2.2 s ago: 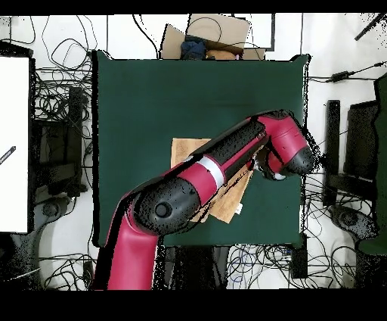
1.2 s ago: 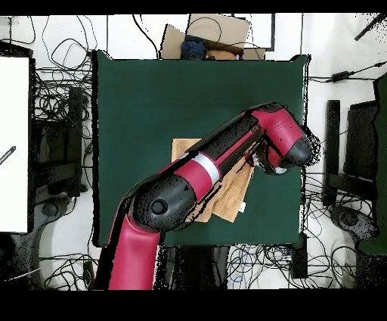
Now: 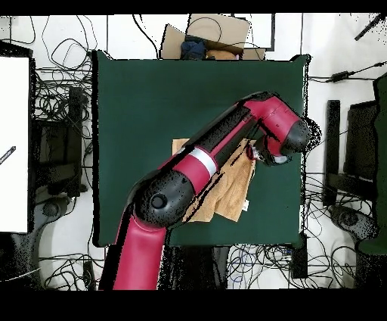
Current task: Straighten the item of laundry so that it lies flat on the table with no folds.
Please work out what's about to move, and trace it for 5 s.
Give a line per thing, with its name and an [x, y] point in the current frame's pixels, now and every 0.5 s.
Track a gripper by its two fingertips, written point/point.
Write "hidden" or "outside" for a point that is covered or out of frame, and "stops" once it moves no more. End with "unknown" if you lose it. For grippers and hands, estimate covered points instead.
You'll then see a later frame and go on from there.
tan towel: [211, 175] [212, 174] [213, 173] [214, 172] [215, 171] [216, 169] [217, 167] [217, 166] [217, 165] [217, 163] [218, 158]
robot gripper: [242, 151]/[244, 154] [243, 148]/[244, 152] [243, 145]/[244, 148] [244, 142]/[245, 145] [243, 138]/[245, 142] [242, 133]/[243, 137] [240, 128]/[241, 132] [238, 125]/[240, 129] [237, 124]/[238, 128] [233, 121]/[235, 124] [223, 115]/[226, 118]

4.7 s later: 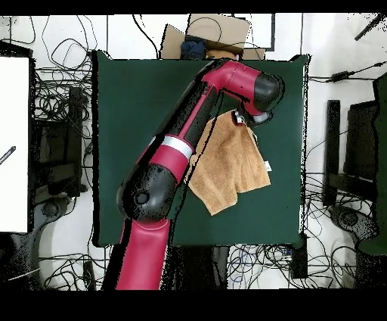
tan towel: [218, 162] [218, 156] [216, 153] [216, 152] [216, 152] [215, 151] [214, 151] [212, 150] stops
robot gripper: [231, 119]/[233, 122] [218, 112]/[221, 115] [209, 110]/[211, 113] [207, 109]/[210, 112] [205, 109]/[208, 112] [203, 110]/[206, 113] [201, 110]/[203, 113] [196, 109]/[199, 112] [194, 109]/[197, 112] stops

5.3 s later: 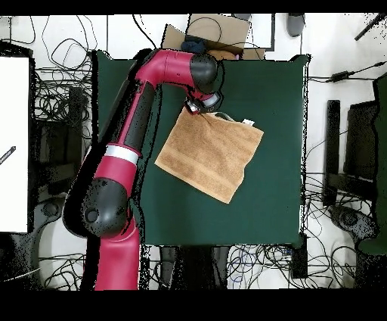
tan towel: [209, 148] [208, 147] [206, 146] [204, 145] [202, 143] [201, 142] stops
robot gripper: [190, 108]/[192, 111] [189, 108]/[191, 111] [184, 107]/[187, 110] [180, 106]/[182, 109] [175, 106]/[178, 109] [173, 105]/[175, 108] [171, 103]/[175, 107] [169, 99]/[177, 109] [166, 98]/[174, 108] [165, 93]/[173, 103] [167, 72]/[178, 79]

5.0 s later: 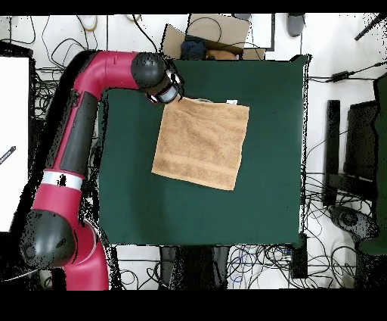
robot gripper: [167, 72]/[178, 79] [177, 73]/[187, 79] [192, 76]/[203, 82] [203, 82]/[214, 87] [205, 88]/[216, 92] [206, 89]/[217, 93] [207, 84]/[216, 86] [207, 77]/[213, 78] [207, 76]/[213, 77] [210, 83]/[215, 84] [215, 88]/[218, 89]

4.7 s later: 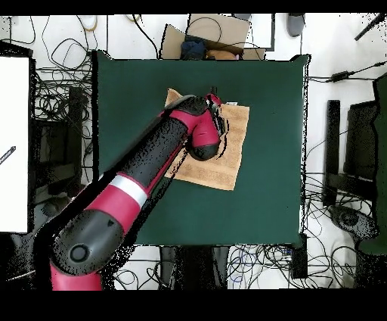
robot gripper: [212, 87]/[216, 87] [216, 88]/[220, 90] [220, 97]/[223, 98] [226, 102]/[229, 104] [229, 104]/[232, 106] [229, 105]/[232, 107] [228, 112]/[233, 115] [229, 118]/[238, 124] [244, 122]/[254, 129] [244, 127]/[254, 134] [239, 127]/[250, 135]

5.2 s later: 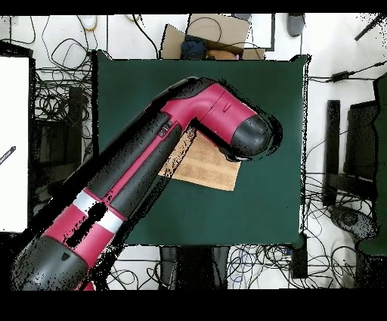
robot gripper: [238, 127]/[248, 134] [237, 128]/[247, 135] [237, 128]/[247, 135] [238, 128]/[248, 135] [243, 127]/[253, 135] [245, 128]/[254, 136] [238, 133]/[247, 141] [230, 140]/[240, 148] [221, 147]/[231, 155] [216, 153]/[225, 161] [209, 158]/[218, 167]

